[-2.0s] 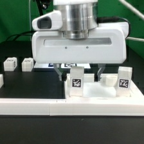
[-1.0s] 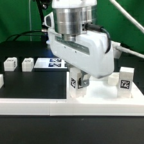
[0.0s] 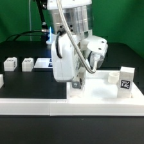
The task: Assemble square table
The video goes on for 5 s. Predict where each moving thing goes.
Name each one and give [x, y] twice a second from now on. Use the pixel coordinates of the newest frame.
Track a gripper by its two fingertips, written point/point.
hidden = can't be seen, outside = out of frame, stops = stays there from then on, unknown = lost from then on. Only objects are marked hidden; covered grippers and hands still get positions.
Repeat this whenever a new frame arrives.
gripper: [80, 81]/[78, 86] [78, 77]/[85, 86] [72, 79]/[88, 87] [58, 82]/[85, 84] [66, 82]/[76, 84] [69, 82]/[74, 86] [69, 82]/[74, 86] [69, 82]/[74, 86] [73, 79]/[69, 85] [75, 80]/[67, 85] [80, 78]/[64, 88]

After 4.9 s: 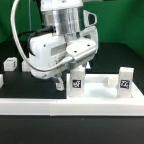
gripper: [78, 79]/[65, 87] [84, 62]/[69, 70] [85, 64]/[70, 72] [77, 62]/[76, 67] [70, 60]/[85, 61] [66, 55]/[92, 52] [64, 65]/[91, 63] [55, 72]/[81, 70] [55, 85]/[80, 82] [60, 93]/[85, 91] [66, 92]/[72, 92]

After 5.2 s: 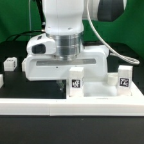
white square tabletop: [100, 89] [96, 88] [93, 86] [85, 84] [75, 83] [68, 84] [71, 83] [62, 83] [60, 84] [58, 84] [60, 85]
white table leg: [76, 83] [76, 82] [76, 81] [79, 79] [85, 78] [89, 78] [96, 77] hidden hidden hidden hidden
white table leg: [124, 82] [121, 78] [119, 75] [113, 69] [103, 66] [90, 65] hidden hidden [64, 64] [57, 62] [49, 62]
gripper: [67, 92]/[69, 92] [66, 92]/[68, 92] [65, 92]/[67, 92] [58, 92]/[59, 92] [67, 97]/[68, 96] [63, 98]/[63, 97] [77, 99]/[76, 98] [72, 99]/[71, 98] [78, 99]/[76, 98] [76, 97]/[74, 96] [92, 93]/[90, 92]

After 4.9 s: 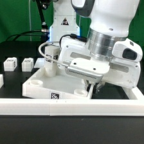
white square tabletop: [61, 84] [58, 86] [63, 84] [66, 87] [70, 89] [78, 89] [86, 89] [92, 88] [91, 89] stops
white table leg: hidden [80, 69] hidden hidden hidden hidden hidden [107, 70] [106, 70] stops
white table leg: [51, 61] [41, 65] [43, 62] [44, 66] [44, 70] [53, 70] [61, 69] [68, 69] [67, 70] stops
gripper: [92, 93]/[90, 92] [88, 93]/[86, 93] [92, 91]/[89, 91] [97, 88]/[94, 88] [95, 89]/[93, 89] [116, 85]/[114, 84] [123, 85]/[120, 84] [121, 84]/[115, 82] [122, 84]/[101, 76] [122, 84]/[101, 76] [116, 65]/[93, 54]

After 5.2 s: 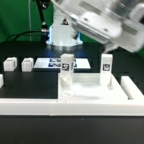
gripper: [100, 51]/[77, 40] [80, 51]/[59, 36] [51, 36]/[37, 18] [24, 30]/[23, 14] [16, 32]/[25, 20] [19, 47]/[38, 41] [21, 46]/[41, 44] [16, 53]/[37, 50] [19, 55]/[39, 51] [19, 59]/[38, 56] [21, 60]/[40, 57]

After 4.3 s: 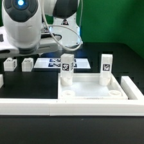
white table leg: [28, 64] [28, 64] [28, 64] [28, 64] [34, 64] [35, 64] [33, 47] [34, 43] [47, 14] [46, 15] [70, 29]
gripper: [16, 58]/[35, 56] [20, 60]/[39, 57] [20, 62]/[39, 59] [22, 66]/[40, 62] [27, 66]/[39, 63] [30, 65]/[38, 63] [28, 53]/[36, 50] [28, 45]/[37, 43] [41, 15]/[51, 14] [40, 13]/[51, 13] [85, 26]/[97, 25]

